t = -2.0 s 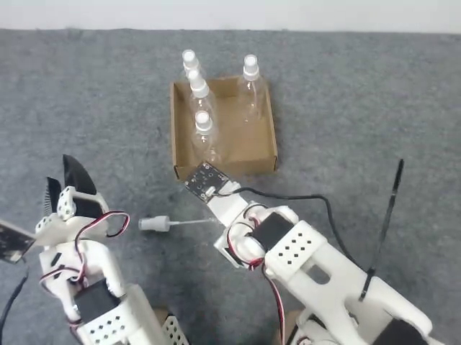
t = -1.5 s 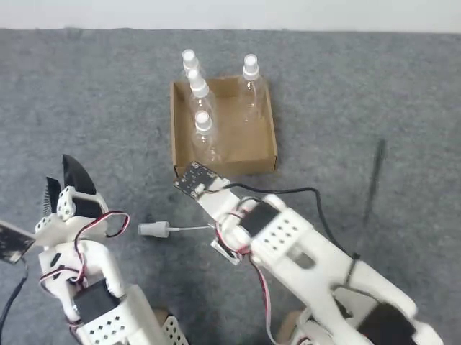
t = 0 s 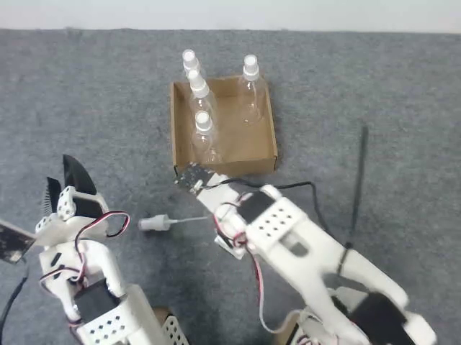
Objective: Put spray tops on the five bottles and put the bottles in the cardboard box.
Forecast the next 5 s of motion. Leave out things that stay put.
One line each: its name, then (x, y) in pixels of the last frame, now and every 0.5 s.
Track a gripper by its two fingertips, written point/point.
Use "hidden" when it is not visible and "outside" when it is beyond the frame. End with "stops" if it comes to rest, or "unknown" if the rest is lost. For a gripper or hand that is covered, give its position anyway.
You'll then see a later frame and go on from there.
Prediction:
white spray top with tube: (165, 222) (182, 187) (185, 193) (187, 198) (188, 198) (188, 198) (188, 198) (188, 198) (188, 198) (186, 200) (180, 208)
clear plastic bottle: hidden hidden hidden (258, 208) (263, 200) (267, 195) stops
left gripper: (48, 177)/(63, 155) (48, 177)/(63, 155) (62, 182)/(82, 163) (79, 188)/(104, 172) (107, 195)/(140, 182) (129, 199)/(165, 186) (143, 199)/(174, 181) (152, 199)/(179, 180) (156, 200)/(181, 181) (161, 201)/(182, 184) (166, 202)/(178, 193)
right gripper: (227, 238)/(246, 218) (239, 221)/(262, 201) (240, 215)/(263, 195) (241, 208)/(266, 190) (247, 199)/(272, 183) (250, 193)/(275, 178) stops

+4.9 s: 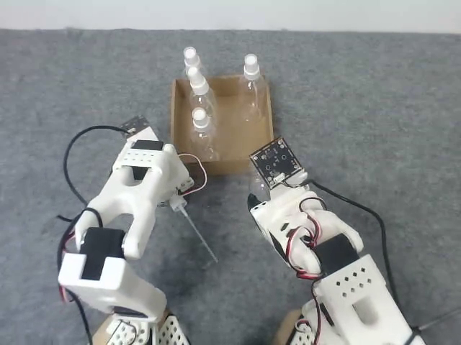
white spray top with tube: (180, 208) (178, 210) (170, 209) (158, 202) (149, 194) (145, 187) (145, 185) (145, 183) (150, 186) (155, 188) (157, 190)
clear plastic bottle: (267, 195) (267, 195) (267, 195) (264, 197) (256, 206) (247, 215) (243, 217) (240, 218) (237, 220) (235, 221) (232, 222)
left gripper: (166, 202)/(178, 193) (165, 204)/(177, 196) (156, 200)/(168, 191) (142, 191)/(155, 179) (132, 183)/(143, 169) (127, 181)/(136, 165) (127, 179)/(135, 164) (128, 178)/(135, 163) (133, 180)/(142, 165) (139, 182)/(148, 168) (141, 183)/(150, 169)
right gripper: (250, 193)/(275, 178) (250, 193)/(275, 178) (250, 193)/(275, 178) (247, 196)/(272, 181) (239, 207)/(261, 189) (231, 217)/(249, 196) (227, 220)/(245, 197) (224, 223)/(240, 198) (222, 224)/(237, 199) (220, 225)/(235, 200) (218, 227)/(232, 201)

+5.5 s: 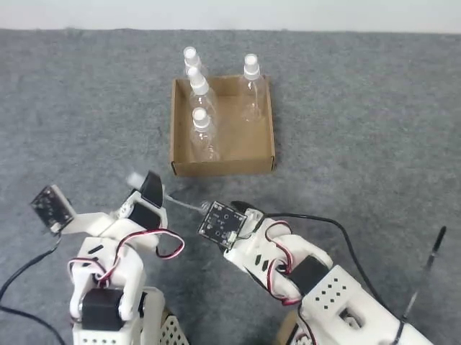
white spray top with tube: (158, 192) (158, 188) (164, 189) (170, 189) (179, 192) (187, 195) (191, 196) (194, 196) (198, 193) (199, 191) (205, 184)
clear plastic bottle: (230, 222) (229, 222) (223, 221) (216, 220) (216, 219) (217, 218) (218, 217) (221, 215) (227, 212) (228, 211) (233, 205)
left gripper: (141, 185)/(151, 170) (142, 181)/(151, 167) (150, 181)/(161, 167) (157, 182)/(170, 168) (167, 185)/(182, 174) (174, 189)/(190, 179) (177, 189)/(198, 179) (177, 188)/(214, 175) (175, 188)/(212, 176) (158, 185)/(193, 168) (141, 182)/(174, 161)
right gripper: (217, 228)/(230, 202) (217, 228)/(230, 202) (212, 227)/(225, 202) (207, 227)/(220, 201) (207, 225)/(219, 200) (207, 223)/(220, 198) (207, 222)/(220, 197) (208, 220)/(222, 195) (212, 216)/(227, 191) (213, 215)/(228, 190) (215, 208)/(234, 182)

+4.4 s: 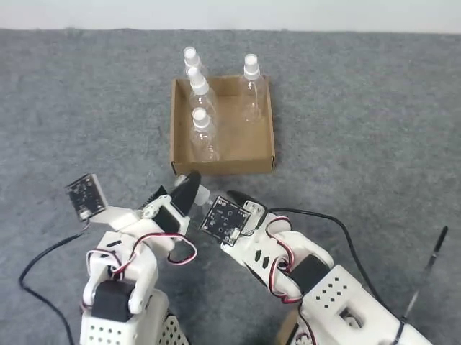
white spray top with tube: (198, 193) (204, 185) (212, 179) (217, 185) (222, 191) (227, 197) (230, 199) (233, 201) (237, 199) (242, 195) (245, 193)
clear plastic bottle: (227, 212) (232, 206) (237, 203) (234, 200) (230, 198) (228, 196) (228, 196) (229, 196) (233, 194) (237, 190) (240, 188)
left gripper: (162, 185)/(197, 170) (140, 182)/(174, 161) (143, 180)/(175, 160) (157, 182)/(190, 165) (170, 183)/(206, 171) (180, 184)/(216, 174) (170, 182)/(207, 171) (161, 181)/(197, 167) (151, 179)/(188, 165) (140, 177)/(178, 163) (132, 182)/(169, 169)
right gripper: (212, 216)/(227, 191) (215, 209)/(233, 183) (215, 206)/(239, 178) (214, 207)/(238, 179) (213, 208)/(237, 180) (212, 209)/(236, 180) (213, 208)/(237, 180) (214, 207)/(238, 179) (217, 204)/(242, 177) (221, 201)/(247, 175) (224, 199)/(250, 173)

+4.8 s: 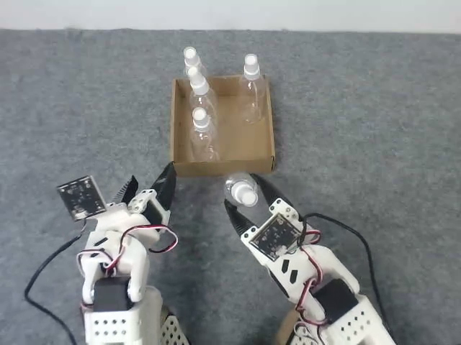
white spray top with tube: (244, 193) (245, 193) (246, 192) (247, 192) (248, 191) (249, 190) (250, 189) (254, 189) (259, 190) (267, 189) (272, 180)
clear plastic bottle: (240, 188) (241, 188) (241, 187) (242, 187) (244, 186) (245, 185) (246, 184) (251, 185) (256, 186) (263, 185) (265, 173)
left gripper: (133, 175)/(172, 162) (130, 191)/(165, 180) (127, 207)/(159, 199) (124, 219)/(154, 215) (125, 221)/(154, 216) stops
right gripper: (224, 199)/(250, 173) (225, 198)/(251, 173) (226, 198)/(252, 172) (226, 197)/(253, 172) (228, 196)/(255, 171) (229, 195)/(256, 170) (230, 194)/(257, 170) (234, 196)/(262, 171) (239, 197)/(268, 172) (245, 196)/(275, 170) (246, 185)/(278, 157)

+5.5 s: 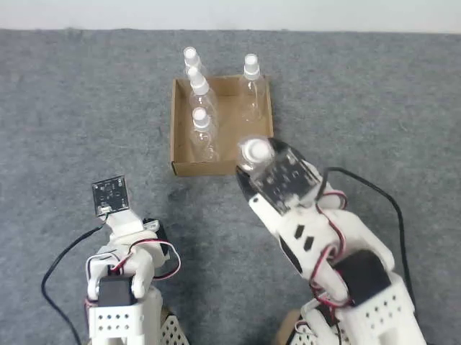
white spray top with tube: (257, 151) (251, 132) (245, 113) (241, 107) (236, 105) (244, 103) (250, 102) (250, 104) (251, 107) (254, 108) (255, 109)
clear plastic bottle: (255, 155) (251, 140) (247, 125) (244, 123) (239, 123) (246, 122) (251, 123) (251, 125) (252, 127) stops
right gripper: (237, 167)/(269, 138) (234, 148)/(264, 124) (230, 129)/(259, 111) (228, 126)/(256, 110) (225, 125)/(252, 111) (231, 124)/(259, 112) (236, 125)/(263, 114) (235, 126)/(263, 116) (236, 129)/(265, 118) (237, 132)/(267, 120) (237, 139)/(270, 125)

